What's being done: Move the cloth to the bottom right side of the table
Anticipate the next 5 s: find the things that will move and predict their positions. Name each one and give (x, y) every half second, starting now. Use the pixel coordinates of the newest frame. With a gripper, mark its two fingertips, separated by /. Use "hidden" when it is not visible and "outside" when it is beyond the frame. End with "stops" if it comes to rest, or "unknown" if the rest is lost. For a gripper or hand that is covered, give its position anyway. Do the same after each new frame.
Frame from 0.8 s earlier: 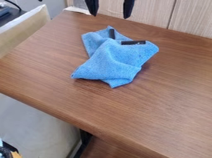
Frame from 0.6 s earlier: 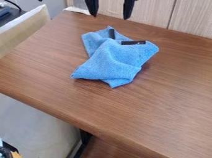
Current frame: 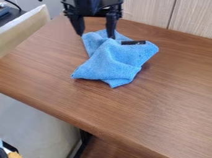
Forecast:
blue cloth: (114, 58) (114, 58) (114, 58) (112, 57) (113, 56) (116, 55) (117, 58) (119, 64) (120, 71) (121, 76) (120, 76)
black robot gripper: (81, 36)/(111, 39) (82, 48)/(110, 51) (85, 58)/(110, 61) (93, 60)/(104, 62) (97, 58)/(104, 59) (110, 49)/(117, 51) (126, 62)/(134, 66) (133, 80)/(141, 86) (133, 99)/(143, 105) (132, 111)/(145, 119) (126, 102)/(148, 116)

